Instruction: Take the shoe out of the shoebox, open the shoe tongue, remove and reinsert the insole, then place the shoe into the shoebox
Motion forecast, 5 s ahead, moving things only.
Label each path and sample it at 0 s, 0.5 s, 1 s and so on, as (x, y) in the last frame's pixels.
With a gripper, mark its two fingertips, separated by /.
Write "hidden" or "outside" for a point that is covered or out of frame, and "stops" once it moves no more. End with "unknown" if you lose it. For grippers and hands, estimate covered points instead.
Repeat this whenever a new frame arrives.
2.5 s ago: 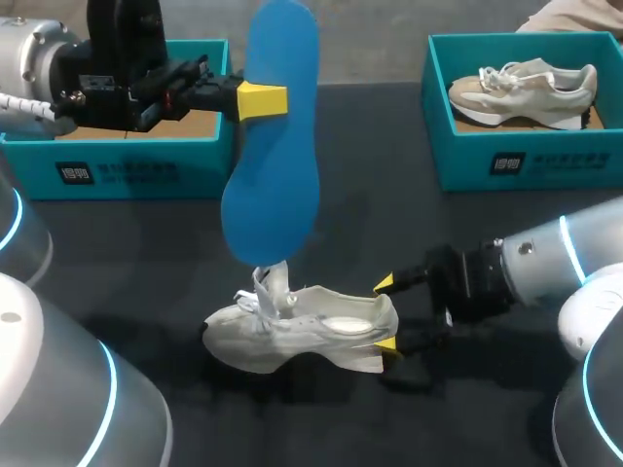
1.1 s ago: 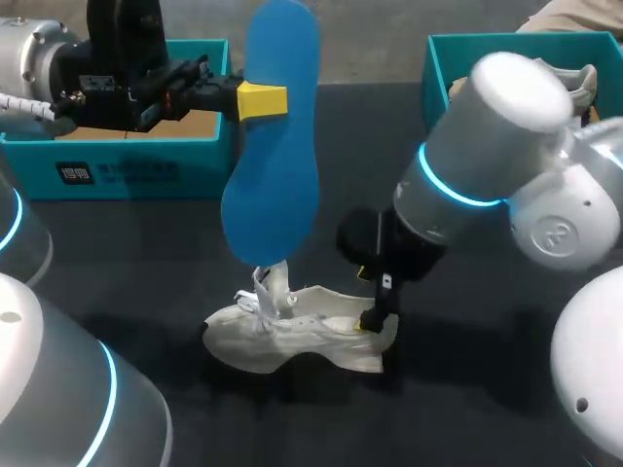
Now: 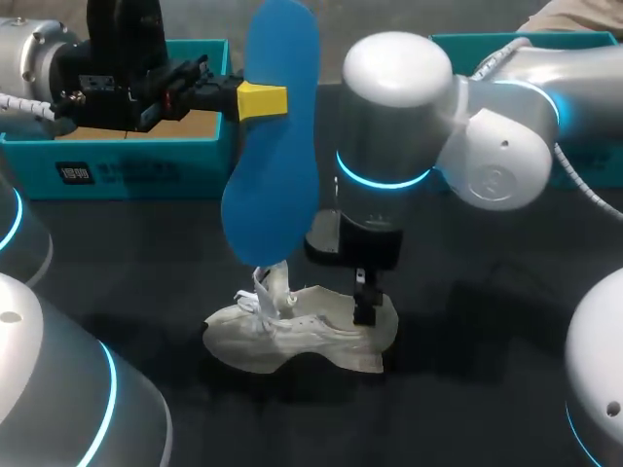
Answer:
white sneaker: (301, 331) (301, 331) (301, 331) (301, 331) (300, 330) (297, 326) (292, 316) (294, 312) (302, 312) (313, 316) (319, 321)
robot's right gripper: (363, 324)/(364, 277) (355, 308)/(353, 261) (339, 313)/(339, 267) (335, 327)/(337, 281) (335, 316)/(336, 301) (333, 307)/(333, 305) (330, 303)/(331, 302) (331, 308)/(333, 307) (329, 310)/(331, 309) (337, 329)/(339, 329) (340, 334)/(342, 334)

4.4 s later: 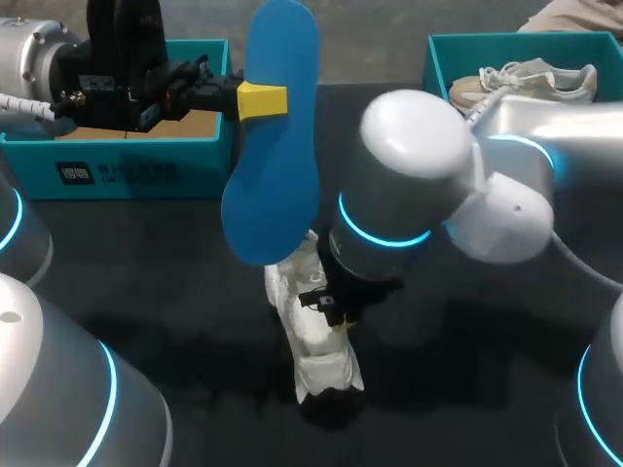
white sneaker: (312, 315) (317, 320) (324, 324) (329, 328) stops
robot's right gripper: (335, 327)/(337, 326) (340, 334)/(342, 333) (346, 342)/(348, 342) (350, 348)/(356, 348) (328, 341)/(367, 340) (327, 329)/(376, 326) (338, 309)/(385, 314) (369, 287)/(406, 299) (386, 278)/(418, 296) (393, 245)/(418, 273) (397, 220)/(416, 255)

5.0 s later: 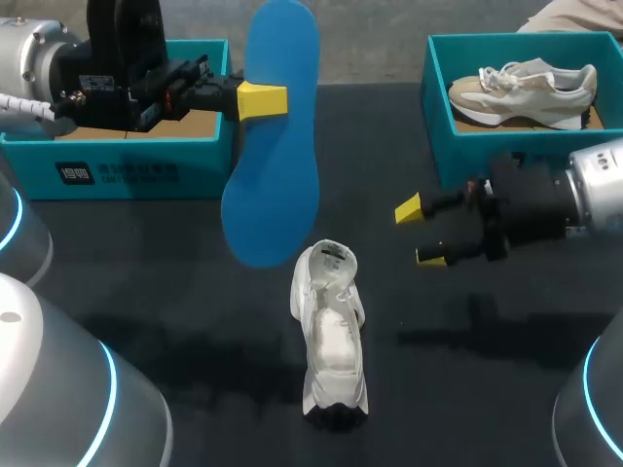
blue and black insole: (275, 138) (274, 134) (273, 129) (273, 124) (273, 119) (272, 118) (271, 134) (270, 150) (269, 166) (267, 179) (278, 189)
robot's left gripper: (286, 97)/(285, 99) (286, 97)/(285, 99) (278, 80)/(277, 83) (279, 80)/(278, 84) (277, 104)/(276, 109) (277, 107)/(276, 112) (275, 154)/(275, 158) (275, 172)/(275, 175) (278, 182)/(277, 184) (271, 203)/(271, 204) (280, 204)/(280, 205)
robot's right gripper: (397, 220)/(416, 255) (402, 207)/(411, 244) (399, 206)/(405, 242) stops

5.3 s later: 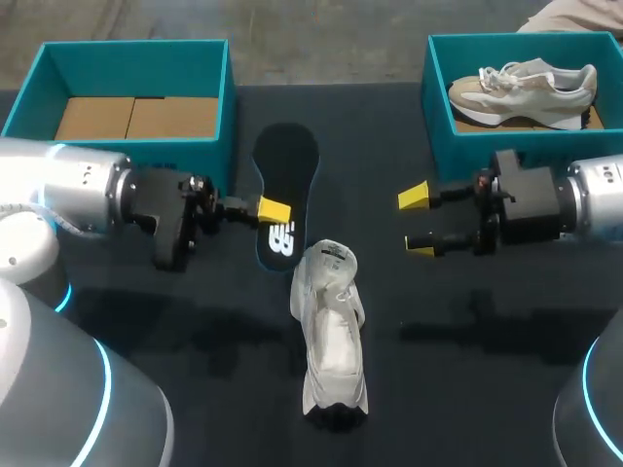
blue and black insole: (284, 195) (296, 209) (300, 212) (301, 212) (301, 212) (305, 211) (310, 209) stops
robot's left gripper: (288, 217)/(288, 218) (300, 233)/(301, 234) (306, 234)/(306, 235) (306, 234)/(306, 235) (305, 234)/(305, 235) (309, 229)/(309, 230) (317, 230)/(316, 231) (319, 230)/(319, 231) (319, 230)/(319, 231) (319, 231)/(319, 233) (302, 223)/(300, 243)
robot's right gripper: (399, 205)/(405, 242) (391, 194)/(398, 228) (376, 180)/(385, 212) (352, 176)/(362, 200) (335, 173)/(346, 199) (325, 178)/(336, 205) (319, 184)/(327, 203) (311, 187)/(318, 202) (310, 195)/(313, 203) (308, 198)/(309, 199) (314, 203)/(315, 205)

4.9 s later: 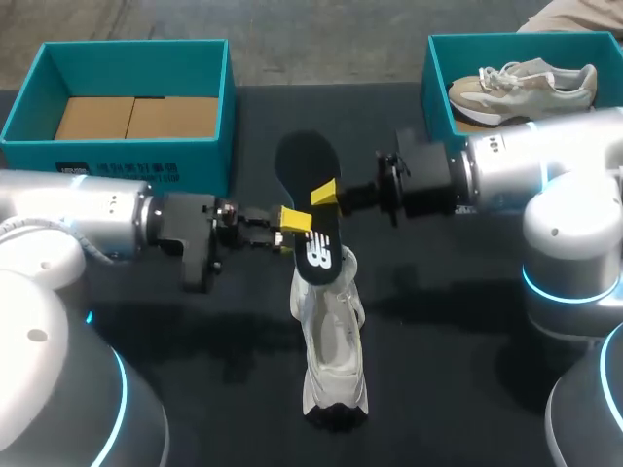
blue and black insole: (312, 206) (318, 218) stops
robot's left gripper: (310, 226)/(309, 240) (270, 205)/(260, 235) (249, 171)/(226, 203) (263, 139)/(226, 171) (289, 124)/(239, 150) (305, 104)/(248, 122) (323, 109)/(259, 115) (332, 107)/(266, 107) (307, 109)/(243, 116) (284, 108)/(225, 129) (257, 131)/(211, 162)
robot's right gripper: (312, 201)/(312, 202) (318, 214)/(318, 216) stops

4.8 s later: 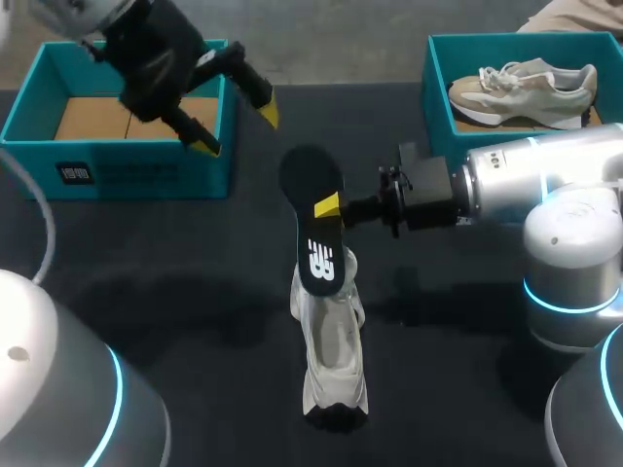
blue and black insole: (316, 218) (316, 218) (316, 218) (315, 220) (313, 221) (311, 223) (310, 225) stops
robot's left gripper: (273, 124)/(220, 150) (236, 127)/(204, 166) (219, 134)/(215, 177) (224, 149)/(234, 195) (247, 162)/(259, 209) (275, 166)/(285, 207) (295, 183)/(300, 205) (306, 195)/(308, 209) (306, 199)/(307, 208) stops
robot's right gripper: (315, 214)/(316, 215) (315, 214)/(316, 215) (315, 214)/(316, 215) (315, 214)/(316, 215) (315, 214)/(316, 215) (311, 218)/(311, 219) (307, 224)/(308, 225) stops

